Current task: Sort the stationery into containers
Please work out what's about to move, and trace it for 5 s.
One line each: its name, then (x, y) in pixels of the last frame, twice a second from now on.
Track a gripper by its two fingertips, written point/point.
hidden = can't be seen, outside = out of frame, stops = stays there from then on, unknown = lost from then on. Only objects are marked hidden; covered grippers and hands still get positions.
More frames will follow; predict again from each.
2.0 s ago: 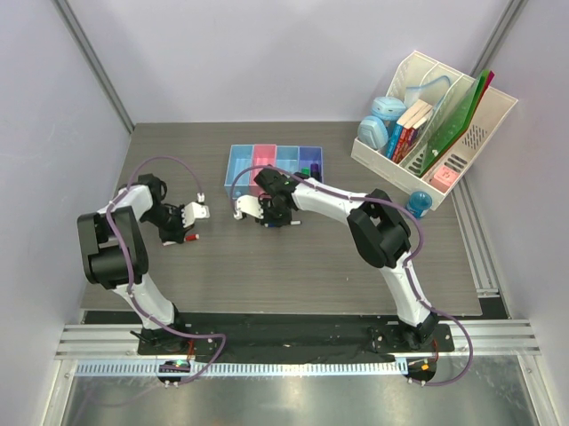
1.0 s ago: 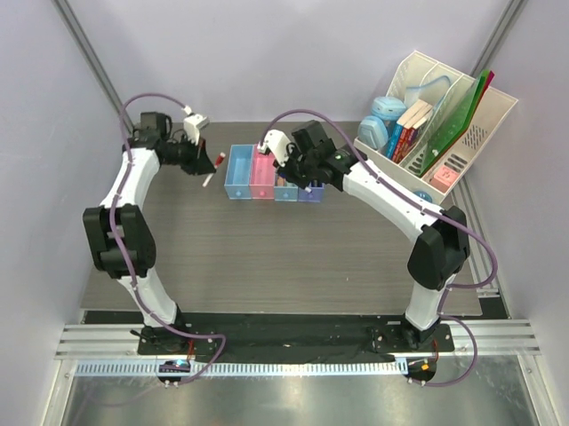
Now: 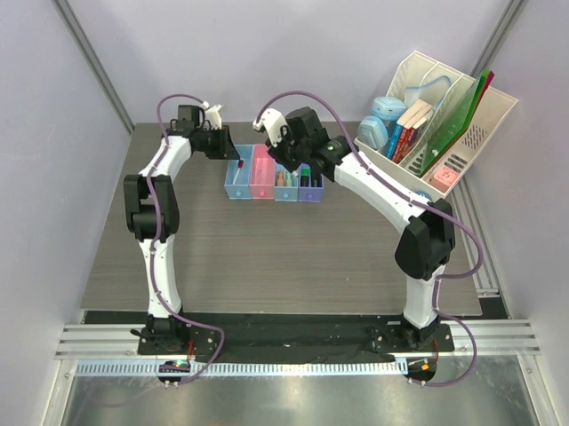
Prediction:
blue-capped white marker: (286, 163) (259, 159) (252, 153) (246, 143) (240, 155) (243, 165) (244, 179) stops
robot's left gripper: (235, 157)/(240, 157) (224, 166)/(230, 167) (186, 187)/(192, 189) (179, 211)/(185, 214) (177, 219)/(183, 222) (178, 219)/(185, 223) (182, 220)/(190, 225) (189, 188)/(197, 190) (204, 162)/(212, 165) (213, 164)/(220, 167) (224, 166)/(232, 169)
robot's right gripper: (278, 159)/(279, 158) (256, 153)/(256, 152) (251, 148)/(251, 147) (242, 138)/(243, 138) (240, 152)/(240, 151) (241, 160)/(244, 160) (241, 161)/(249, 158) (306, 140)/(318, 134) (328, 164)/(340, 160) (324, 169)/(336, 165) (323, 173)/(336, 170)

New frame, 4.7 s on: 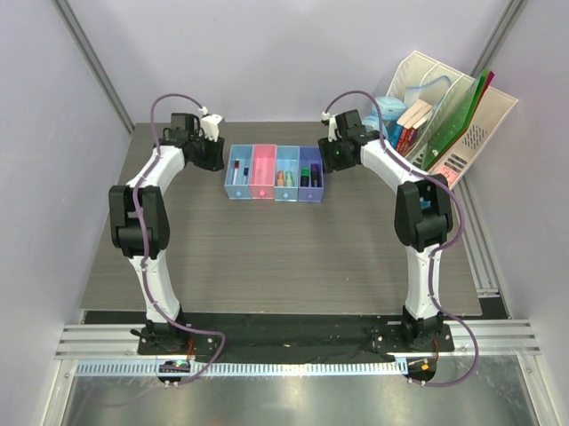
red-capped white marker: (236, 172) (236, 172) hidden hidden hidden (241, 193) stops
blue-capped white marker: (244, 180) (244, 180) (245, 183) (248, 192) (251, 201) stops
pastel four-bin organizer with highlighters: (274, 173) (274, 173) (275, 176) (280, 185) (284, 193) stops
robot's left gripper: (217, 163)/(225, 166) (226, 170)/(234, 174) (231, 181)/(239, 185) (233, 194)/(241, 197) (237, 201)/(245, 205) (232, 181)/(241, 187) (214, 185)/(238, 200) (208, 195)/(232, 212) (207, 201)/(230, 219) stops
robot's right gripper: (323, 172)/(335, 168) (319, 173)/(332, 170) (313, 188)/(325, 184) (316, 204)/(329, 199) (321, 205)/(334, 200) (325, 195)/(339, 189) (373, 181)/(403, 175) (403, 194)/(435, 193) (403, 204)/(432, 206) (403, 205)/(430, 207) (407, 202)/(428, 204)

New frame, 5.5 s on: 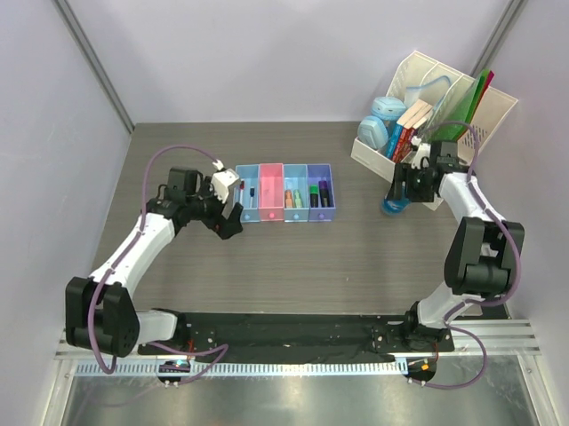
round blue jar: (397, 200) (356, 179) (315, 159) (299, 167) (291, 175) (284, 184) (284, 184) (284, 183) (283, 180) (278, 178) (273, 173)
robot's left gripper: (224, 210)/(243, 229) (255, 198)/(266, 220) (277, 184)/(289, 211) (276, 178)/(289, 207) (278, 173)/(291, 202) (278, 174)/(291, 202) (279, 173)/(291, 198) (280, 173)/(291, 194) (278, 173)/(289, 193) (270, 173)/(282, 191) (265, 166)/(278, 185)
robot's right gripper: (389, 198)/(409, 199) (351, 162)/(361, 164) (313, 155)/(312, 158) (305, 161)/(302, 172) (296, 169)/(293, 180) (288, 177)/(285, 189) (288, 177)/(285, 189) (289, 176)/(286, 189) (290, 175)/(286, 191) (293, 176)/(288, 192) (311, 157)/(305, 173)

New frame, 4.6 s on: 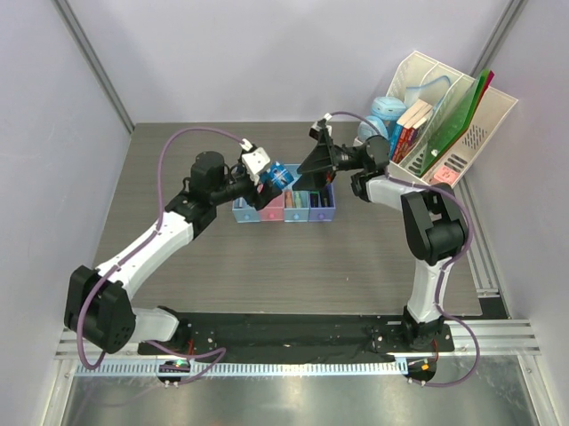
round blue jar: (277, 178) (271, 171) (262, 164) (252, 160) hidden hidden (249, 161) hidden hidden hidden hidden
robot's left gripper: (269, 172)/(281, 190) (263, 164)/(276, 183) (251, 156)/(266, 175) (237, 151)/(252, 170) (231, 140)/(245, 159) (229, 134)/(243, 154) (246, 153)/(253, 173) (254, 155)/(256, 176) (262, 164)/(259, 183) (271, 165)/(264, 183) (271, 166)/(262, 183)
robot's right gripper: (298, 171)/(293, 187) (316, 151)/(309, 166) (336, 128)/(328, 131) (338, 130)/(363, 122) (359, 166)/(390, 157) (363, 171)/(394, 162) (362, 177)/(392, 166) (359, 183)/(388, 172) (358, 188)/(387, 177) (360, 191)/(388, 179) (360, 193)/(389, 181)

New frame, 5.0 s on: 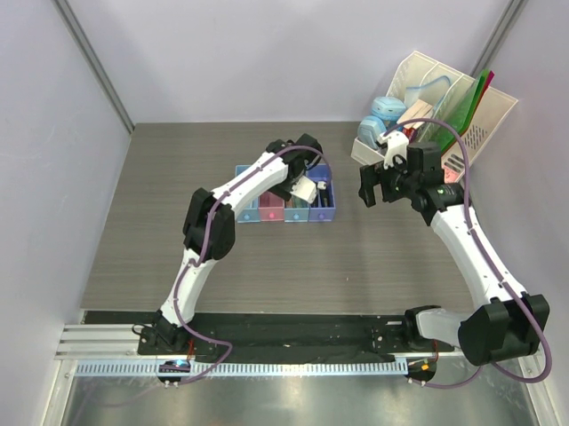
round blue jar: hidden (266, 170) (267, 170) hidden hidden hidden hidden (269, 190) stops
robot's left gripper: (271, 165)/(262, 182) (272, 164)/(261, 180) (274, 164)/(262, 180) (274, 168)/(262, 183) (273, 176)/(261, 191) (273, 177)/(261, 192) (277, 174)/(260, 196) (283, 156)/(277, 186) (247, 152)/(269, 176) (209, 175)/(240, 185) (203, 181)/(234, 187)

